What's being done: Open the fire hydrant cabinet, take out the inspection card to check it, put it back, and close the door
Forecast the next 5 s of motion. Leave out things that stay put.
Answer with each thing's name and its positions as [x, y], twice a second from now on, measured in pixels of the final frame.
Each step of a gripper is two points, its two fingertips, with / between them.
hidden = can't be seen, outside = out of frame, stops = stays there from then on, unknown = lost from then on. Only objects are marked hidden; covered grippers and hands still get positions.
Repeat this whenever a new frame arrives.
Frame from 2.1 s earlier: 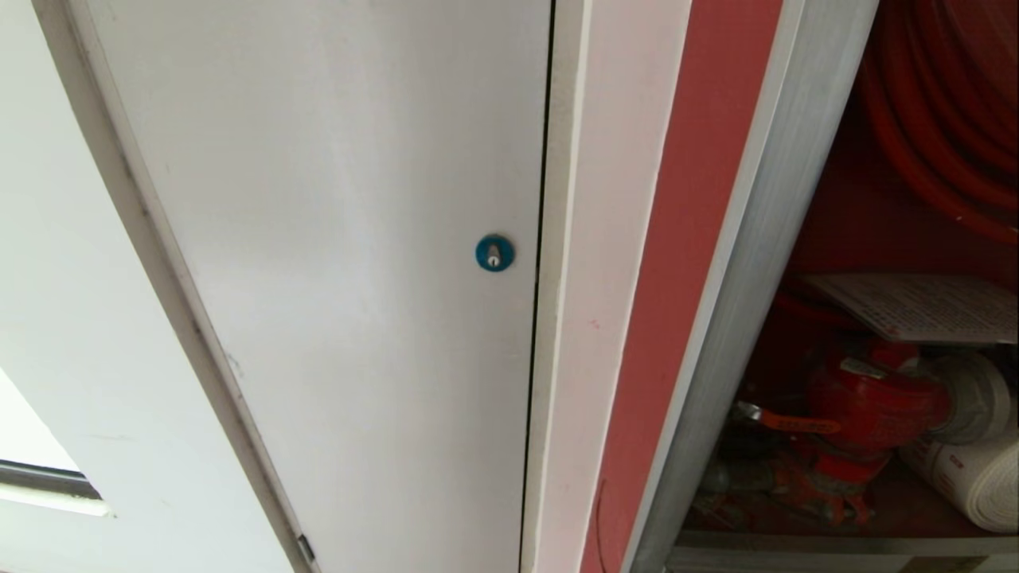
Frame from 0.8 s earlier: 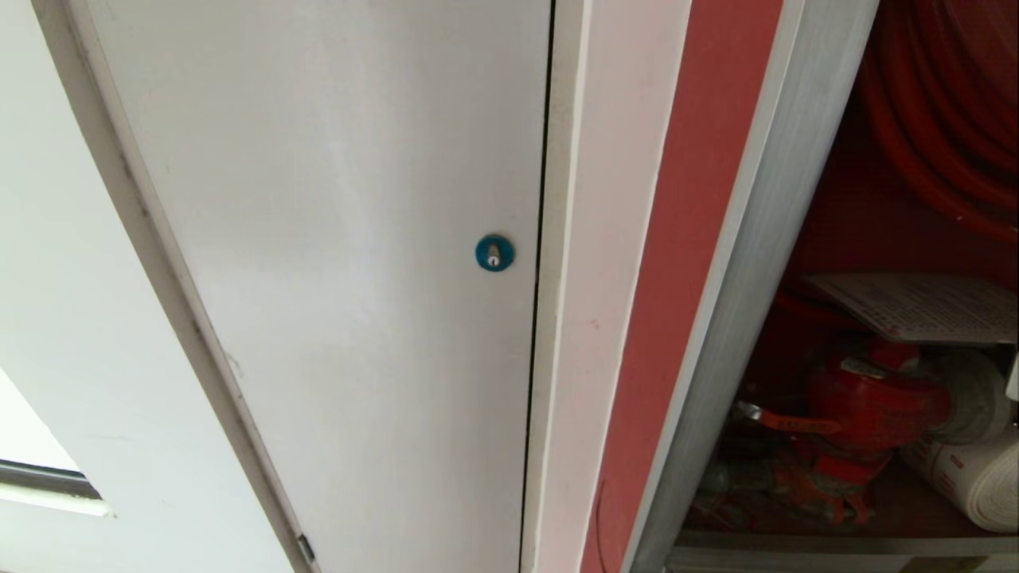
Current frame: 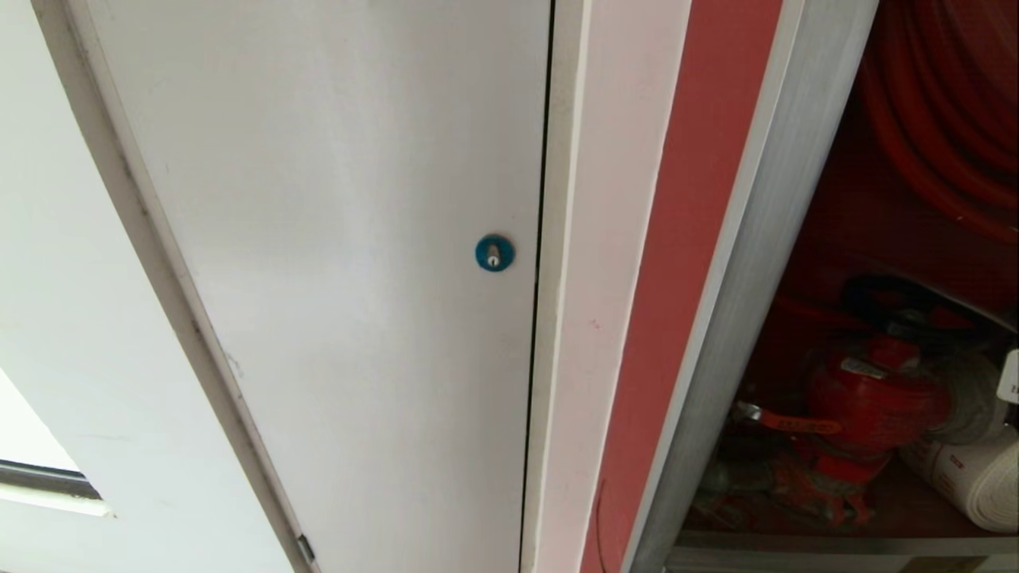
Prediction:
laminated inspection card: [947, 294] [958, 358] [968, 422] [969, 476] [954, 511] [937, 490] [931, 437] [917, 393] [884, 306] [820, 303] [781, 294]
black robot gripper: outside outside outside outside outside outside outside outside [957, 516]/[963, 508] [905, 525]/[911, 515] [874, 530]/[881, 519]

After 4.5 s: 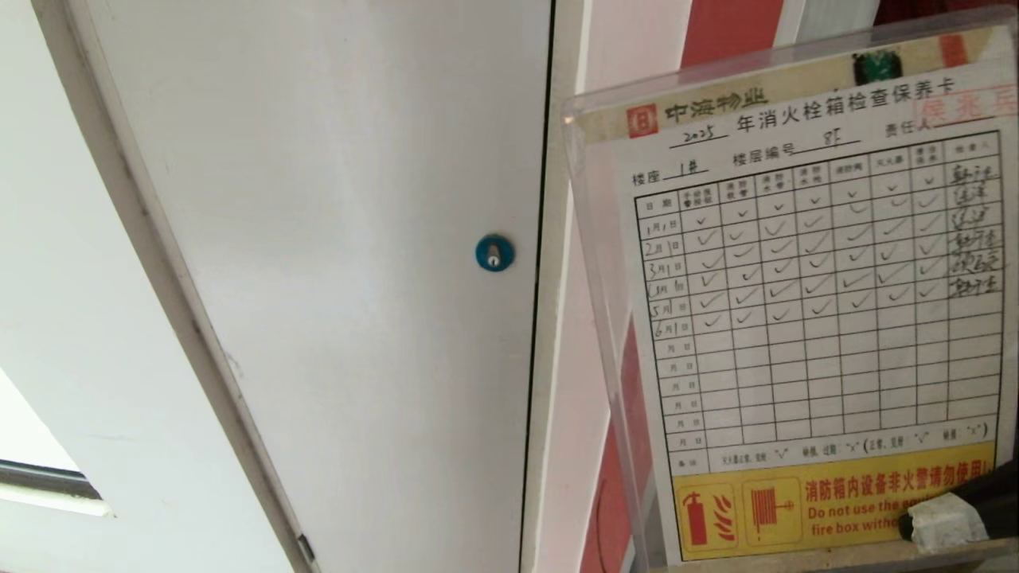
laminated inspection card: [815, 302] [779, 293] [742, 283] [636, 245] [675, 226] [717, 238] [728, 233] [700, 308] [688, 338] [688, 341] [690, 352]
black robot gripper: [901, 525]/[908, 516] [873, 530]/[879, 520] [844, 535]/[850, 524] [673, 474]/[681, 466] [666, 471]/[673, 463] [712, 487]/[720, 479] [736, 495]/[744, 487] [739, 561]/[746, 552] [736, 571]/[744, 567] [737, 571]/[745, 570] outside

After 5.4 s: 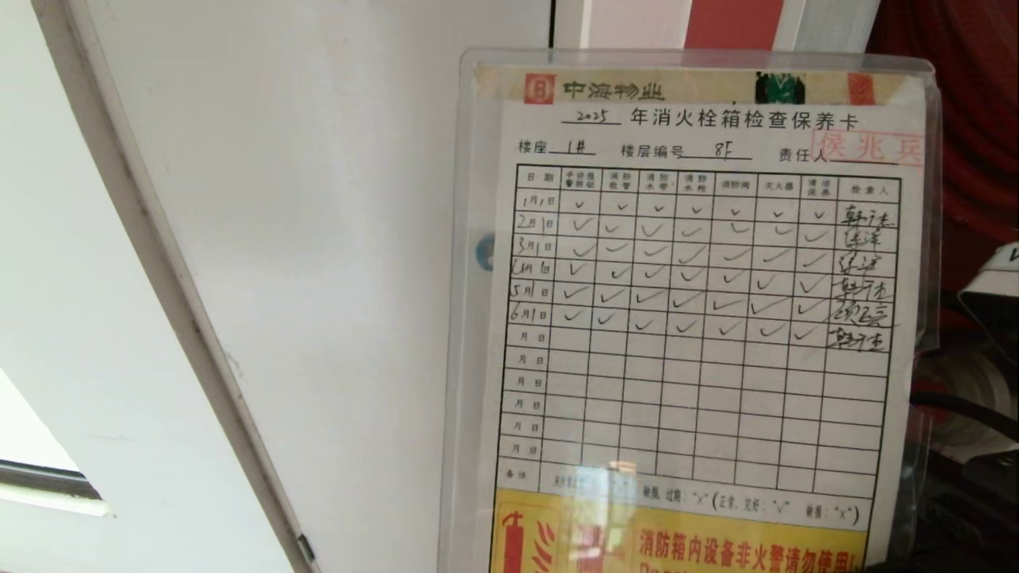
laminated inspection card: [691, 360] [720, 390] [731, 417] [769, 382] [868, 268] [939, 287] [947, 302] [938, 293] [971, 242] [964, 249] [958, 256]

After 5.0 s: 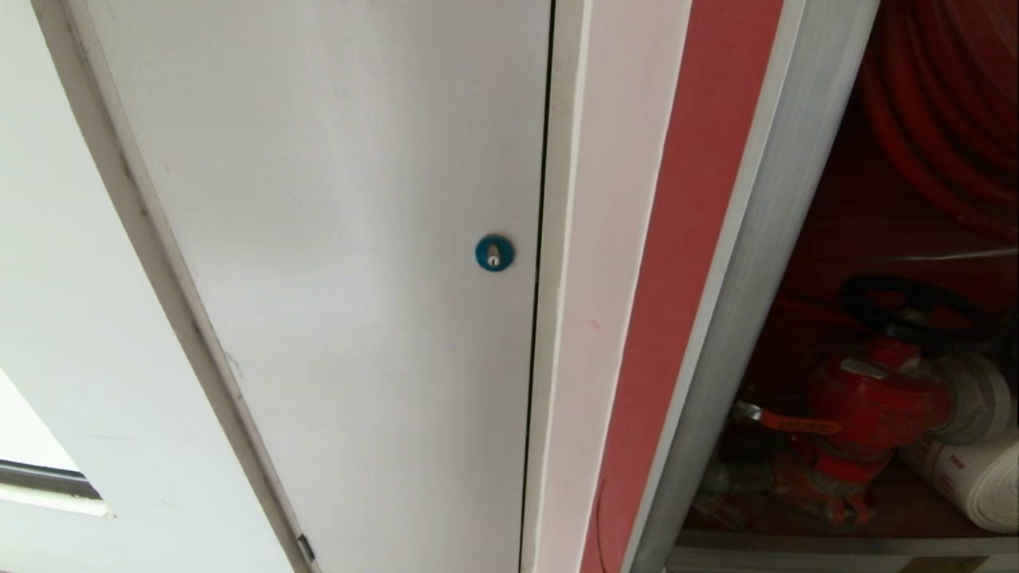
laminated inspection card: [958, 256] [946, 267] [934, 267] [925, 268] [931, 280] [933, 290] [923, 295] [925, 305] stops

